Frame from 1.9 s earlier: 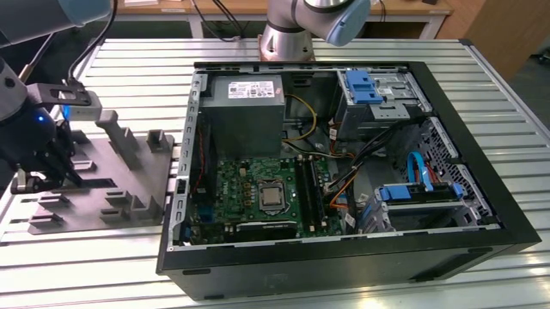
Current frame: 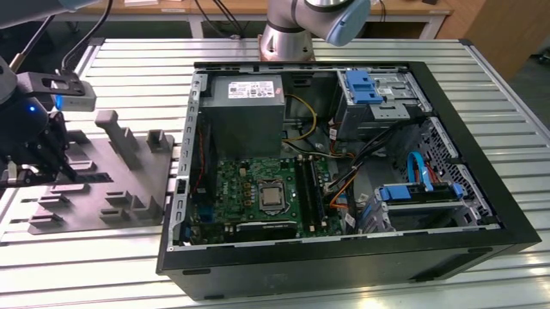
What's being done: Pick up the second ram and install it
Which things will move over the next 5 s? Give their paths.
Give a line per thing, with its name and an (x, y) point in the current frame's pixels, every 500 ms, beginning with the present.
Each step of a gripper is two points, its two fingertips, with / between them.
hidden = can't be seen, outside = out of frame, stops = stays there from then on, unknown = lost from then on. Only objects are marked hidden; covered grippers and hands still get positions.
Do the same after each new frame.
RAM stick: (58, 181) (56, 179) (54, 178) (53, 176) (51, 174) (50, 173) (49, 171) (48, 170) (47, 168) stops
gripper: (74, 184)/(73, 186) (72, 183)/(72, 185) (71, 181)/(70, 184) (69, 180)/(69, 182) (67, 178)/(67, 180) (66, 177)/(65, 179) (65, 175)/(64, 177) (64, 174)/(63, 176) (62, 173)/(62, 175) (61, 172)/(60, 174) (59, 170)/(58, 172)

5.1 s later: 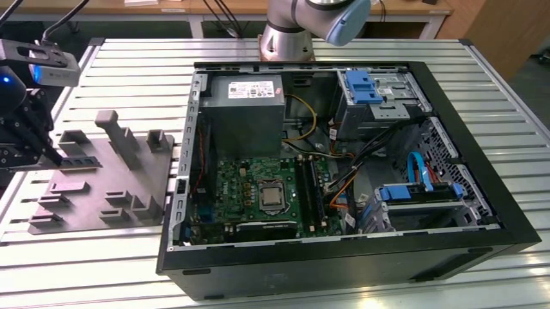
RAM stick: (44, 166) (43, 164) (42, 163) (41, 162) (40, 160) (39, 159) (38, 158) (37, 157) (36, 155) (34, 152) (32, 149)
gripper: (59, 169)/(58, 172) (58, 168)/(57, 170) (57, 167)/(56, 169) (56, 166)/(55, 168) (55, 164)/(54, 167) (55, 164)/(54, 166) (54, 162)/(53, 165) (53, 161)/(52, 163) (52, 160)/(51, 162) (51, 158)/(50, 160) (49, 155)/(48, 157)

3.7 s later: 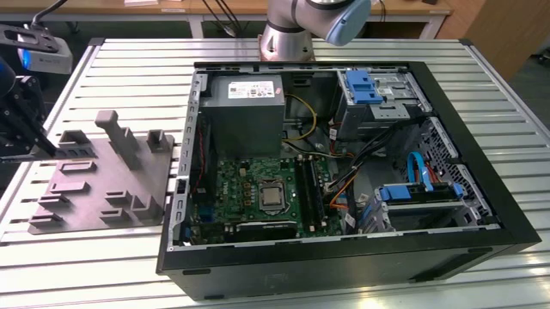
RAM stick: (37, 156) (35, 153) (33, 151) (31, 148) (29, 145) (24, 139) (17, 130) (12, 123) (10, 120) stops
gripper: (53, 161)/(52, 163) (52, 159)/(51, 161) (50, 157)/(49, 159) (48, 154)/(47, 156) (44, 150)/(43, 152) (39, 144)/(38, 147) (31, 136)/(30, 138) (25, 129)/(24, 131) stops

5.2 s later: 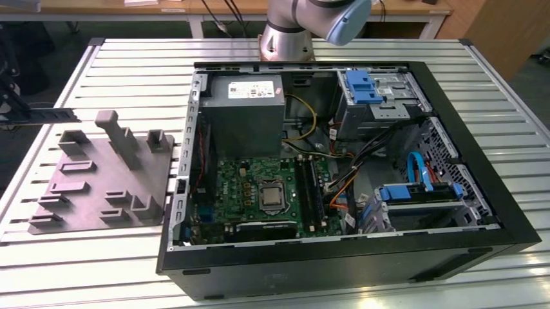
RAM stick: (14, 118) (30, 118) (46, 118) (57, 117) (67, 117) (76, 116) (86, 115) (96, 115) (105, 115) (114, 114) (123, 114)
gripper: (30, 125)/(29, 127) (46, 124)/(45, 127) (57, 124)/(56, 126) (68, 123)/(67, 126) (78, 123)/(77, 125) (86, 123)/(86, 125) (95, 122)/(94, 125) (103, 122)/(103, 124) (112, 122)/(112, 124) (121, 121)/(121, 123) (130, 121)/(130, 123)

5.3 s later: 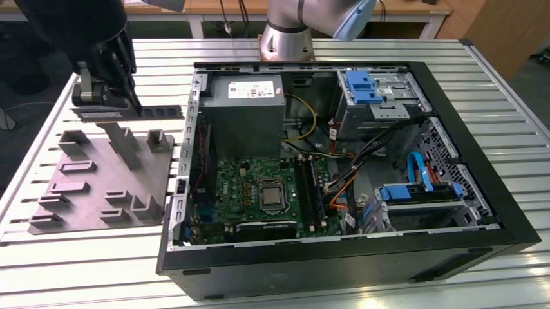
RAM stick: (128, 114) (136, 114) (144, 113) (153, 113) (162, 113) (171, 112) (179, 112) (187, 112) (195, 112) (204, 111) (215, 111)
gripper: (136, 120)/(135, 123) (144, 120)/(144, 122) (153, 120)/(152, 122) (161, 119)/(161, 122) (169, 119)/(169, 121) (178, 119)/(178, 121) (186, 118)/(186, 120) (194, 118)/(194, 120) (203, 117)/(203, 120) (211, 117)/(211, 119) (220, 117)/(220, 119)

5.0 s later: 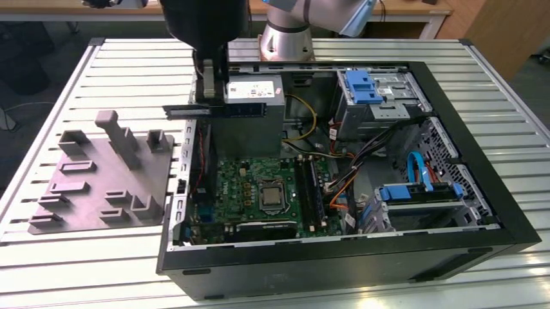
RAM stick: (215, 111) (223, 111) (231, 110) (238, 110) (248, 110) (261, 110) (272, 111) (278, 112) (283, 117) (287, 120) (291, 123)
gripper: (220, 117)/(220, 119) (228, 116)/(228, 119) (236, 116)/(236, 118) (244, 116)/(244, 118) (252, 115)/(252, 117) (266, 115)/(266, 117) (276, 114)/(277, 116) (281, 116)/(281, 118) (285, 121)/(285, 124) (290, 125)/(291, 127) (295, 127)/(295, 129)

